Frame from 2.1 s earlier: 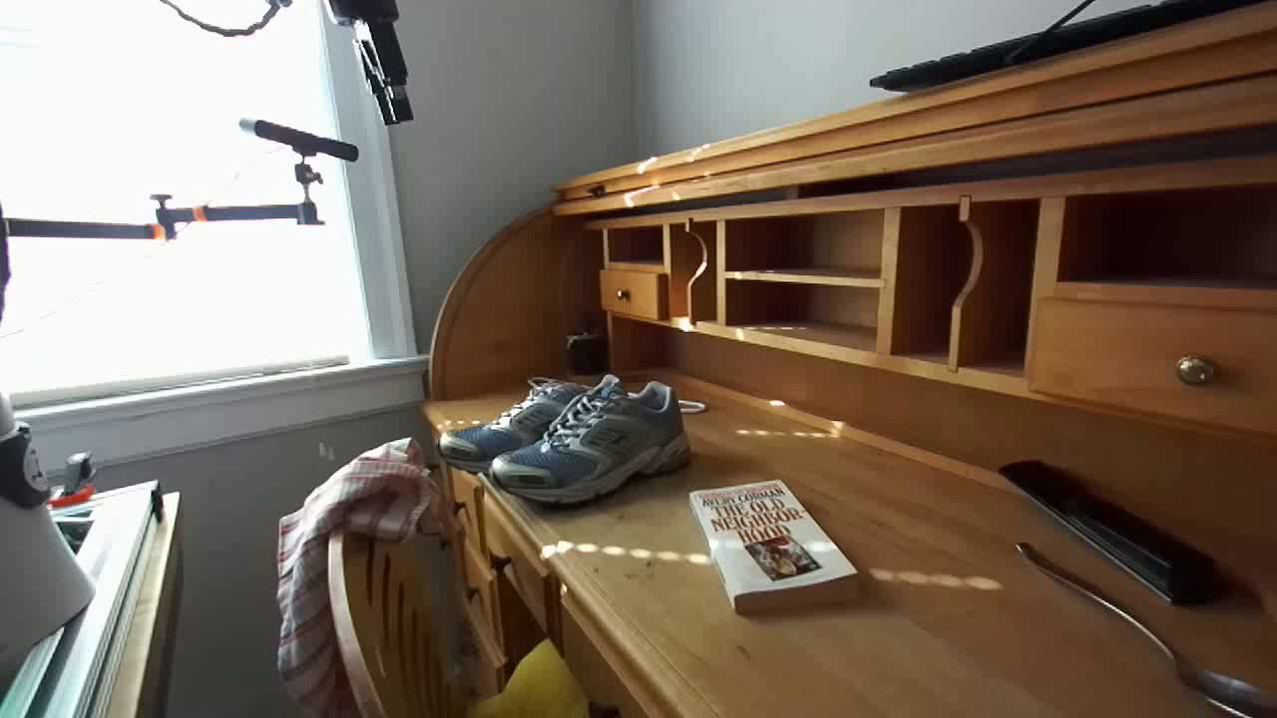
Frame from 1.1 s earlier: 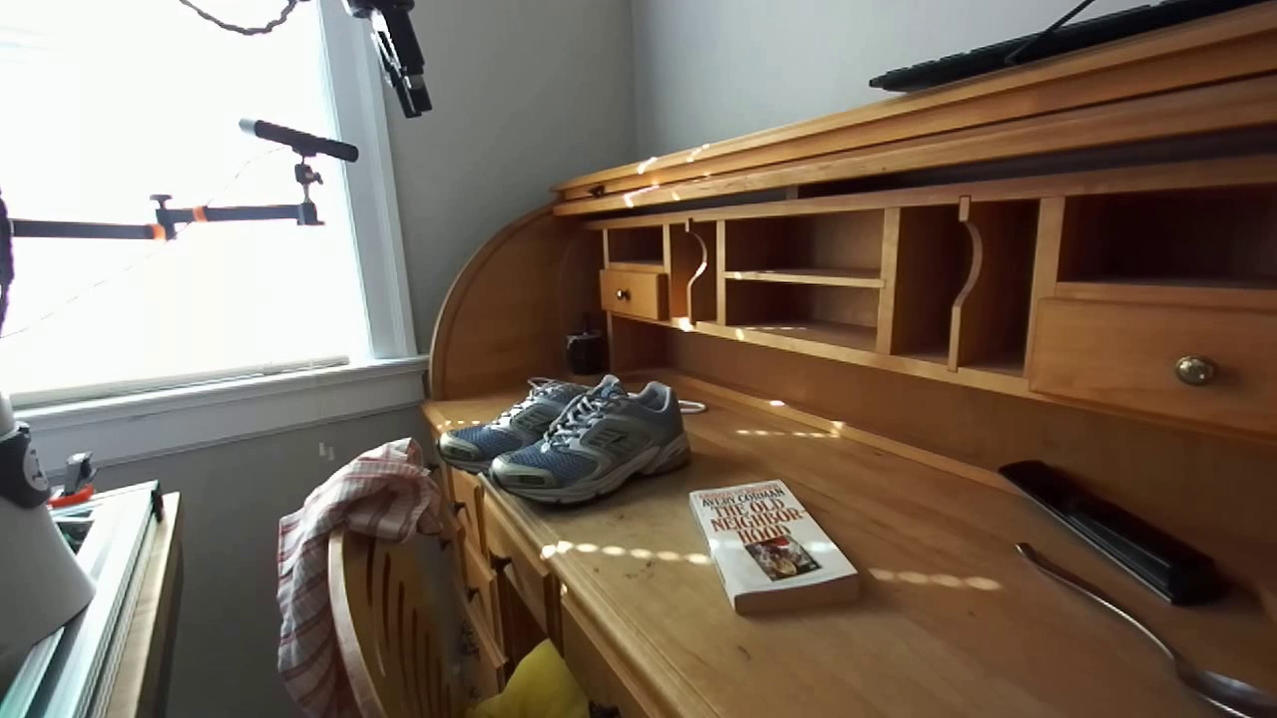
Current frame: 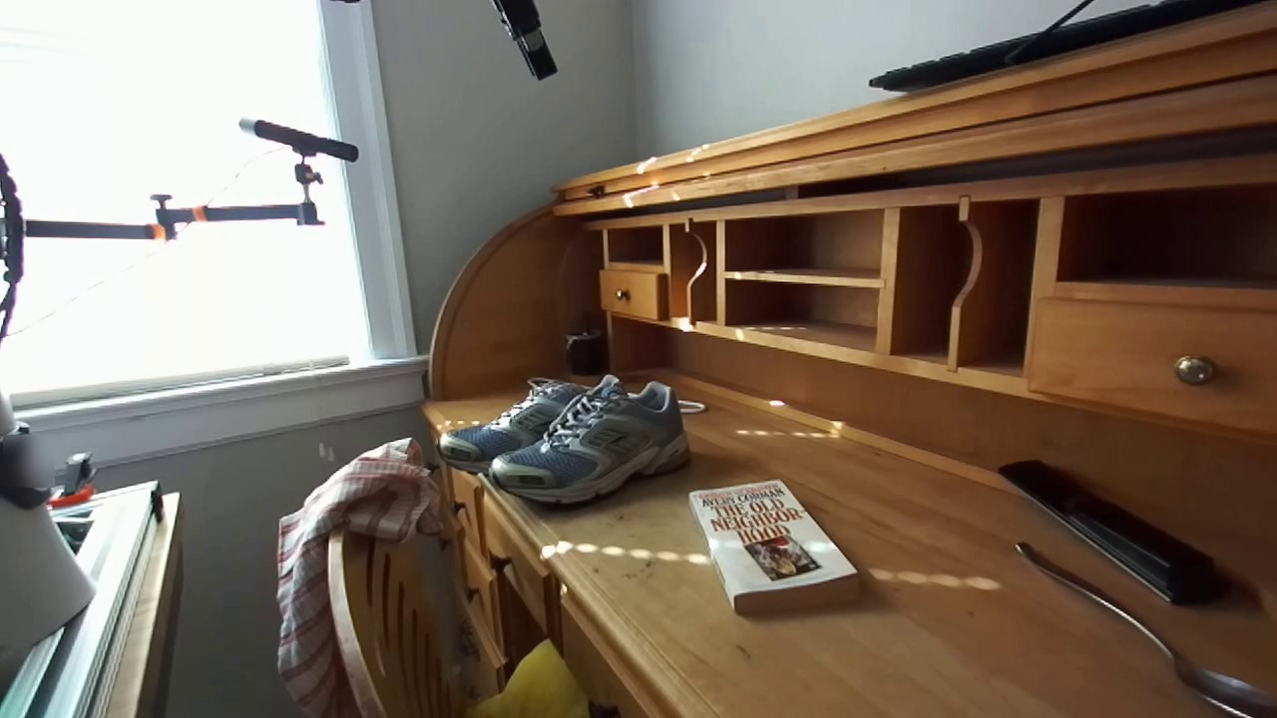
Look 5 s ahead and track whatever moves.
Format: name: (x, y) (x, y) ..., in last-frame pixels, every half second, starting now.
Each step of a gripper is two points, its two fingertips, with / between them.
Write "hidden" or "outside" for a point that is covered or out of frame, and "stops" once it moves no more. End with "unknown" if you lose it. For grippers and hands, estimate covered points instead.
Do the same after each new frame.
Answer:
gripper: (550, 77)/(543, 75) (553, 82)/(547, 80) (580, 101)/(582, 99) (617, 198)/(621, 178) (620, 292)/(609, 258) (650, 378)/(624, 345) (678, 416)/(644, 382) (677, 414)/(638, 381) (689, 462)/(633, 422) (720, 506)/(659, 464) (747, 516)/(682, 481)

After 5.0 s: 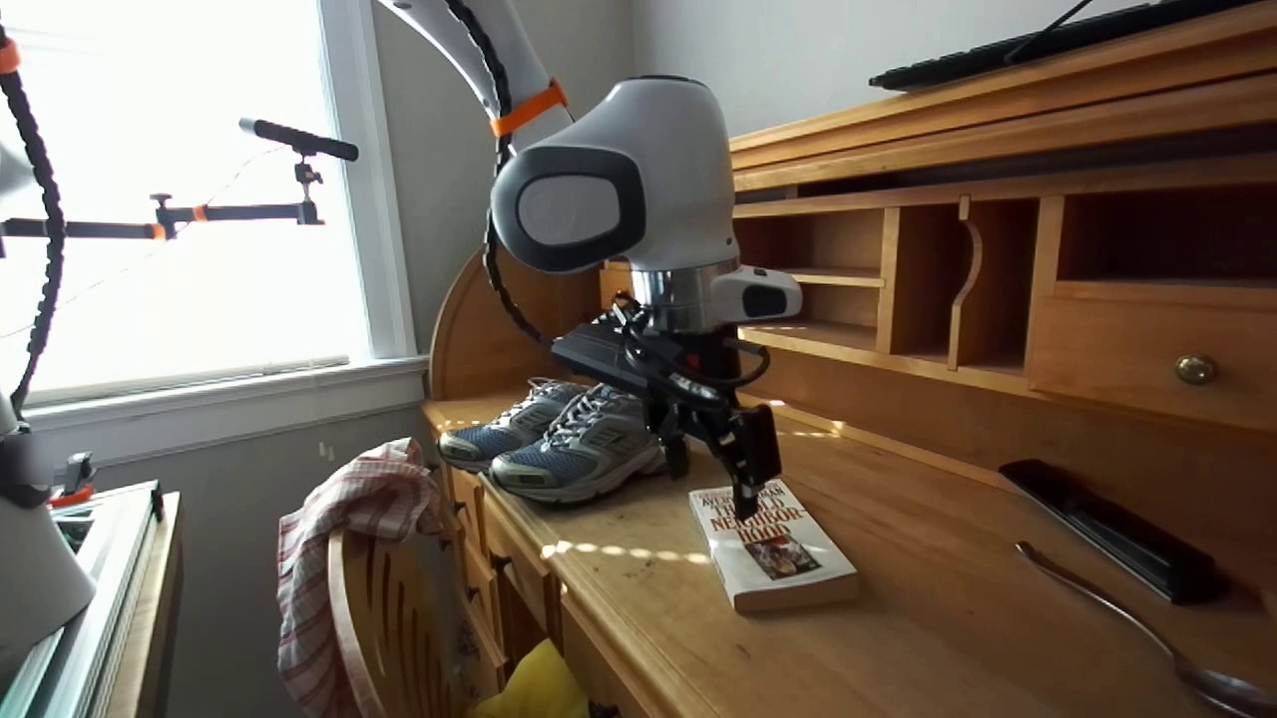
white paperback book: (772, 543) (772, 543) (770, 543) (768, 567) (766, 592) (762, 614) (750, 624) (738, 634) (729, 641) stops
gripper: (747, 516)/(682, 481) (759, 508)/(716, 490) (728, 523)/(725, 522) (739, 542)/(738, 542) (737, 577)/(737, 576) (725, 609)/(724, 609) (707, 627)/(706, 626) (698, 640)/(697, 639) (690, 650)/(689, 649) (690, 650)/(690, 650) (694, 621)/(693, 621)

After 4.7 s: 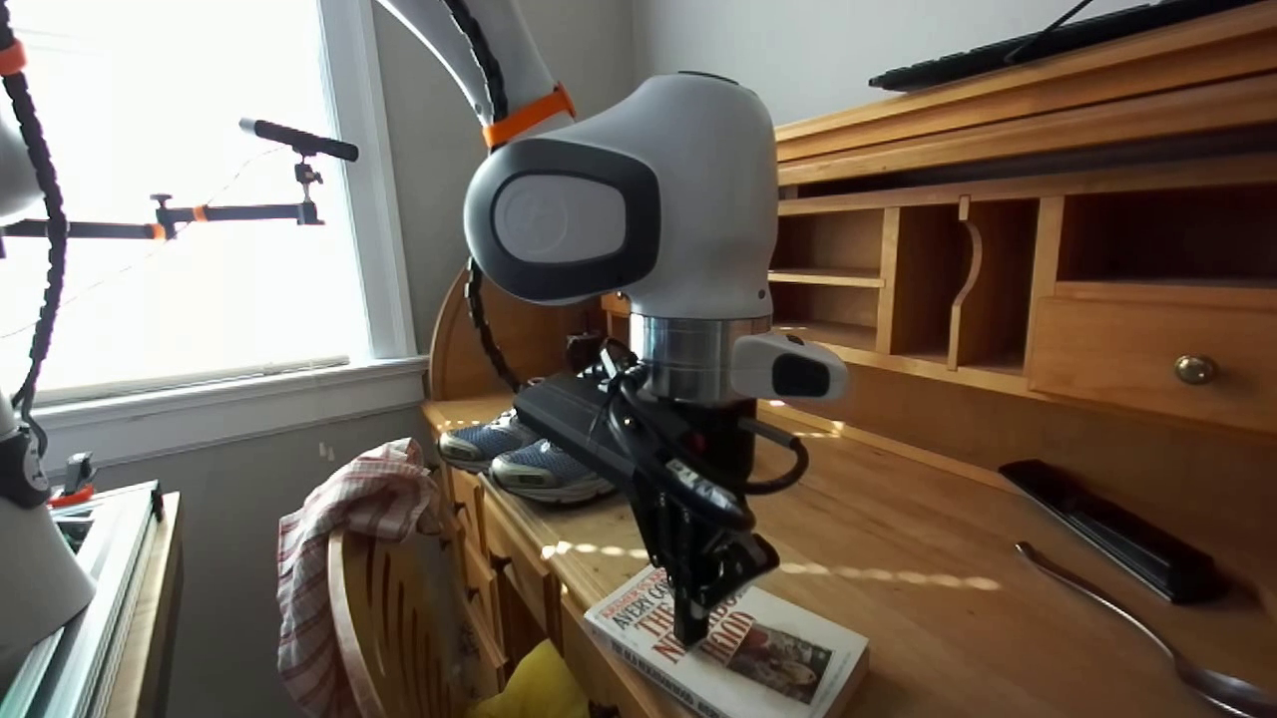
gripper: (694, 640)/(693, 640) (682, 599)/(681, 599) (623, 575)/(622, 575) (590, 587)/(573, 580) (611, 588)/(539, 575) (629, 582)/(536, 576) (646, 574)/(551, 574) (647, 575)/(557, 578) (648, 579)/(561, 587) (638, 584)/(557, 596) (632, 602)/(553, 615)

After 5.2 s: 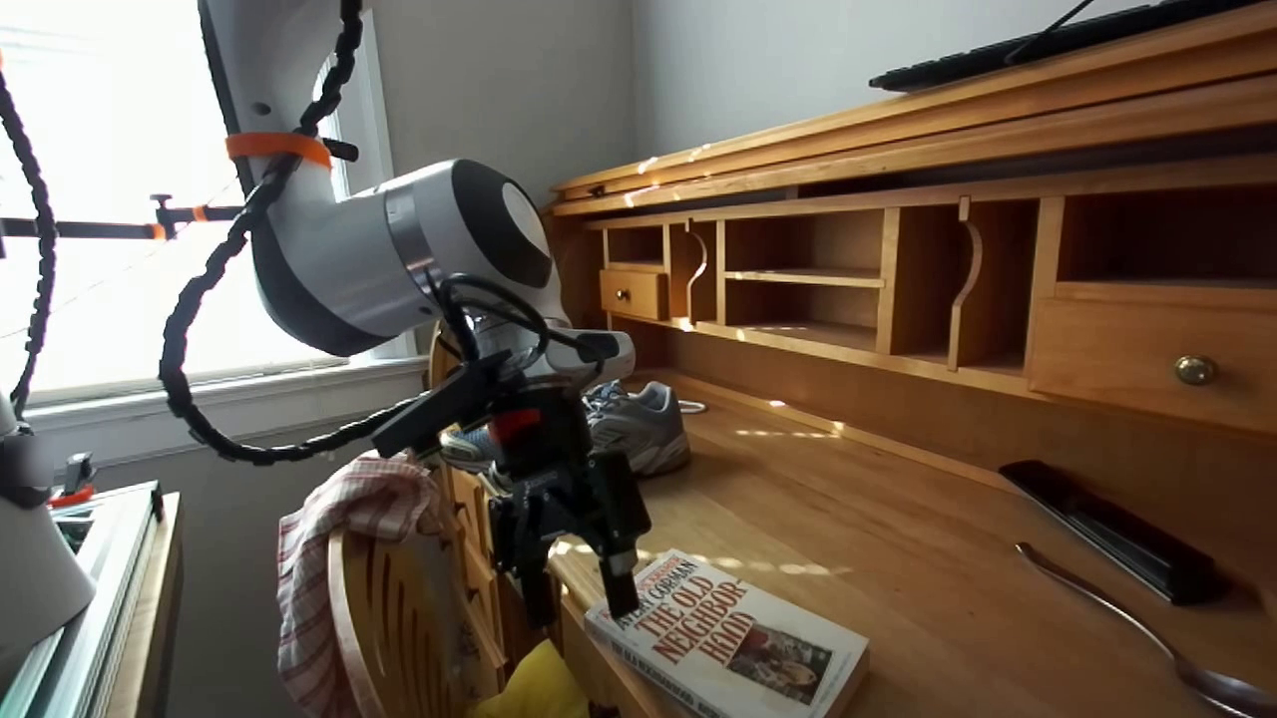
white paperback book: (728, 642) (728, 642) (728, 642) (728, 642) (728, 642) (743, 644) (747, 646) (754, 641) (755, 629) (756, 617) (740, 579)
gripper: (630, 612)/(552, 624) (642, 624)/(565, 639) (652, 637)/(574, 653) (661, 638)/(584, 657) (671, 629)/(597, 649) (666, 641)/(620, 654) (667, 639)/(623, 652) (669, 620)/(630, 633) (672, 598)/(635, 610) (675, 580)/(636, 590) (672, 537)/(635, 545)

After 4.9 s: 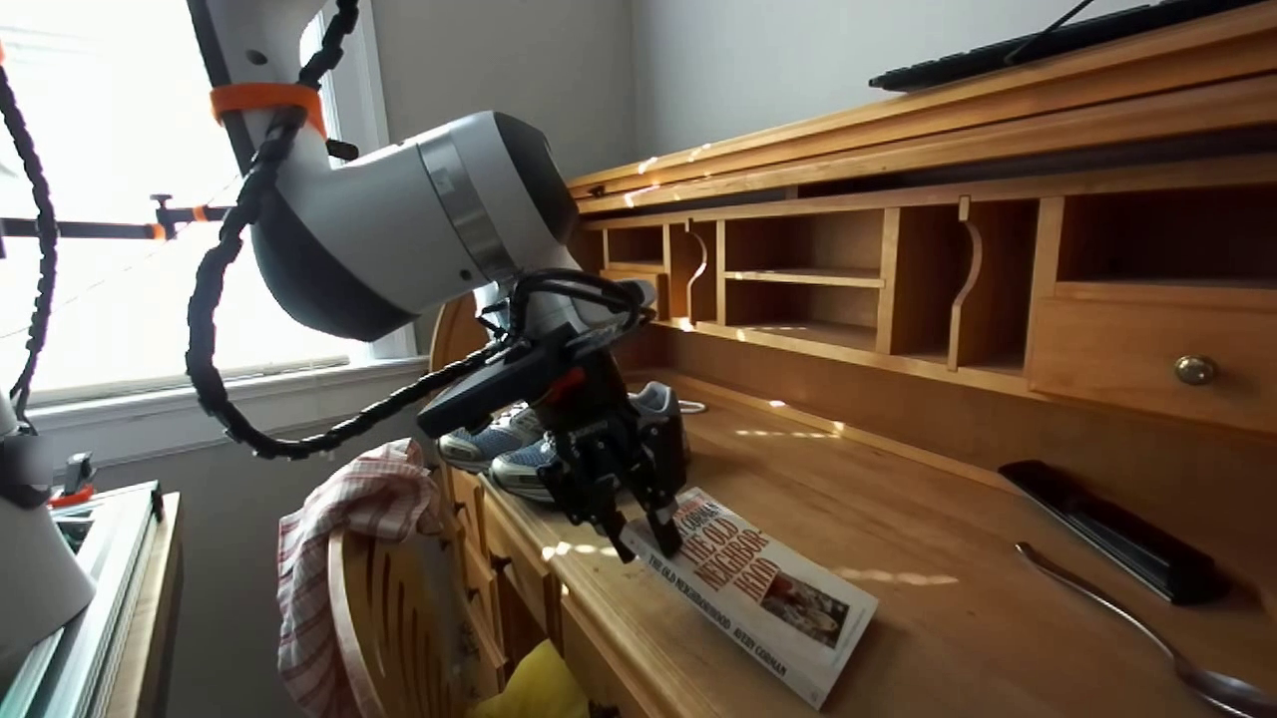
white paperback book: (748, 592) (719, 545) (700, 548) (696, 571) (694, 606) (706, 617) (719, 628) (728, 636) stops
gripper: (675, 550)/(638, 558) (656, 511)/(620, 517) (636, 515)/(598, 518) (626, 543)/(587, 543) (620, 593)/(579, 591) (593, 665)/(552, 657) (631, 650)/(593, 643) (651, 620)/(565, 608) (687, 590)/(584, 602) (691, 582)/(589, 597) (699, 570)/(600, 593)

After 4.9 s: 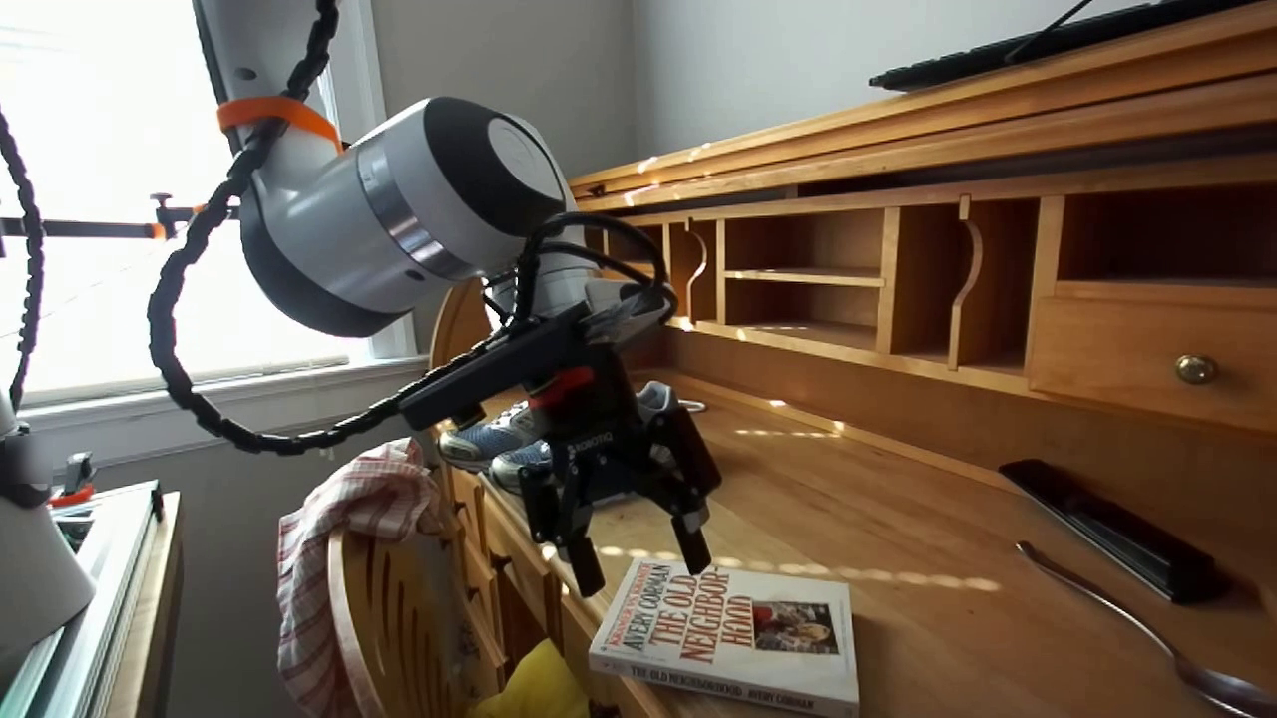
gripper: (702, 570)/(602, 592) (685, 581)/(590, 608) (662, 607)/(572, 635) (661, 632)/(577, 668) (676, 644)/(596, 686) (696, 646)/(618, 691) (709, 649)/(635, 693) (707, 657)/(645, 699) (704, 656)/(646, 696) (718, 640)/(679, 669) (721, 605)/(690, 627)

